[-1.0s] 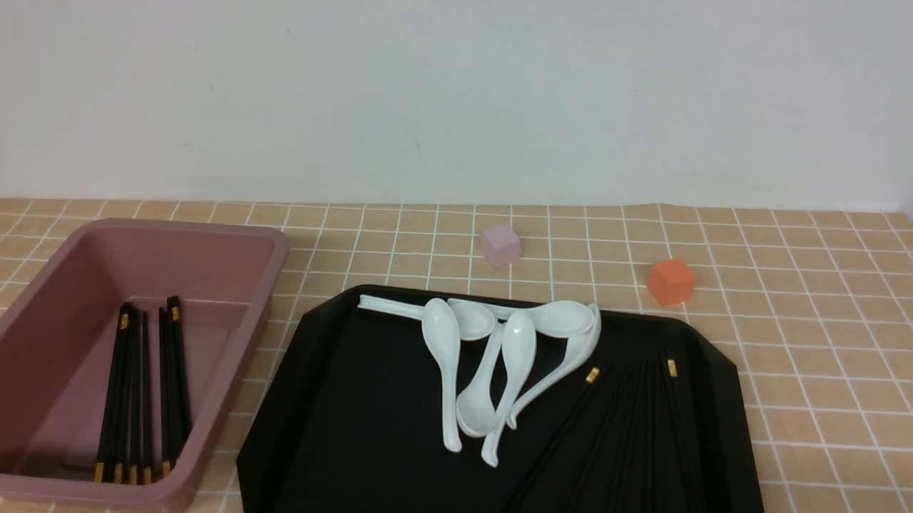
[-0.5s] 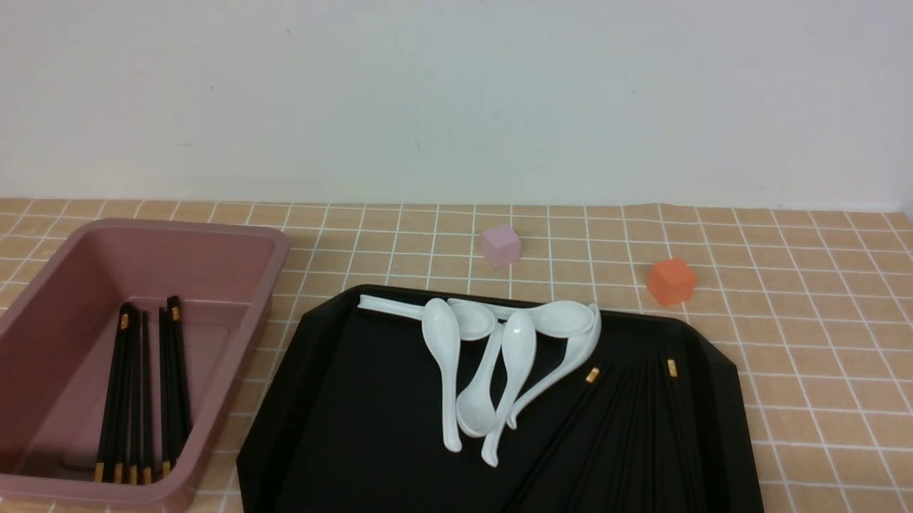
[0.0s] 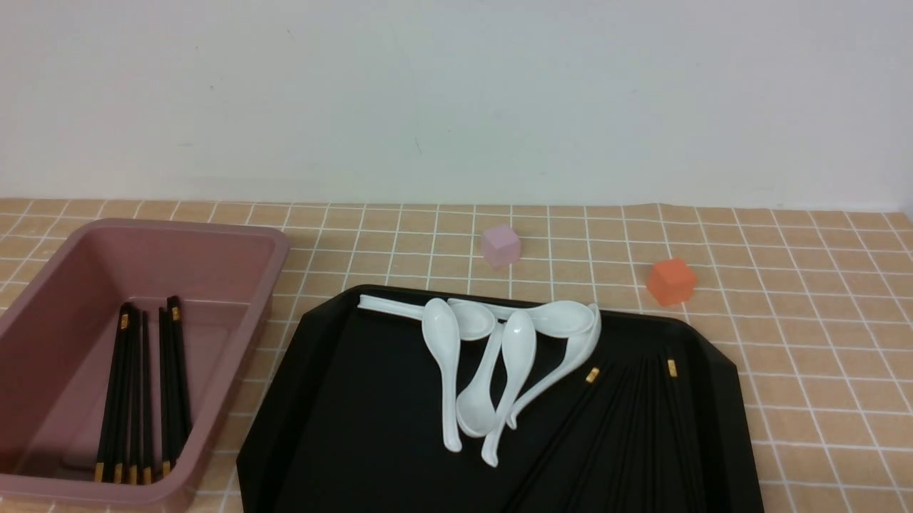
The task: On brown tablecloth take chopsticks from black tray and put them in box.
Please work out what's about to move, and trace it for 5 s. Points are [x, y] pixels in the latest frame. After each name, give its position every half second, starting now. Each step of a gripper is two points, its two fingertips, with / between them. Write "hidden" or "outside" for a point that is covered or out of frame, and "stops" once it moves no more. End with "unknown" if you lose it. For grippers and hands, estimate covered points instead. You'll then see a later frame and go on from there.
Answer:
black chopstick with gold band: [548, 446] [548, 446] [548, 446] [548, 446] [548, 446] [548, 446] [548, 446] [548, 446] [510, 370] [463, 275] [391, 245]
robot's left gripper: outside outside [52, 476]/[52, 475] [160, 469]/[160, 469] [416, 450]/[417, 450] [529, 417]/[566, 432] [540, 413]/[573, 433] [544, 419]/[574, 437] [556, 427]/[566, 433] [593, 315]/[605, 319] [252, 162]/[265, 161]

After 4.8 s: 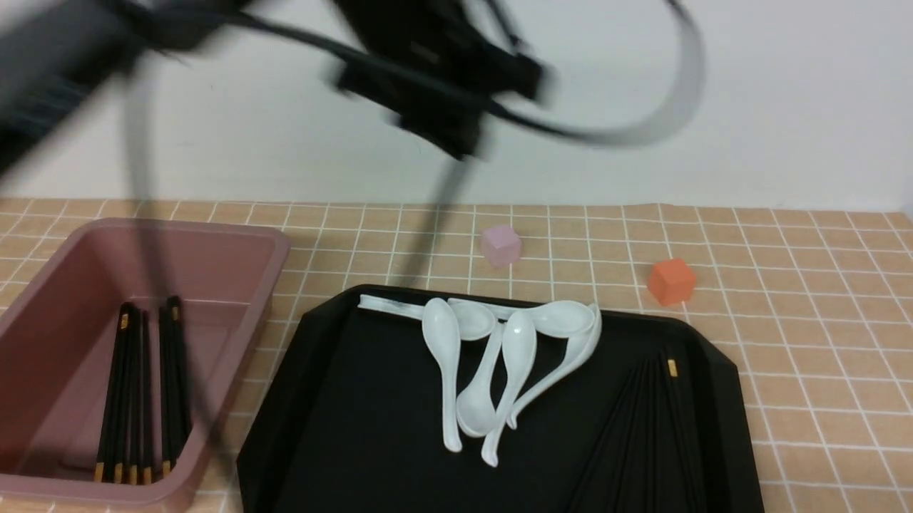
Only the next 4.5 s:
black chopstick with gold band: [435, 218] [324, 285] [212, 352] [146, 392] stops
robot's left gripper: [441, 142]/[454, 142] [126, 280]/[139, 276] [131, 332]/[151, 325] [65, 275]/[85, 270] [16, 404]/[16, 404] [35, 488]/[35, 488] [19, 485]/[19, 485] outside stops

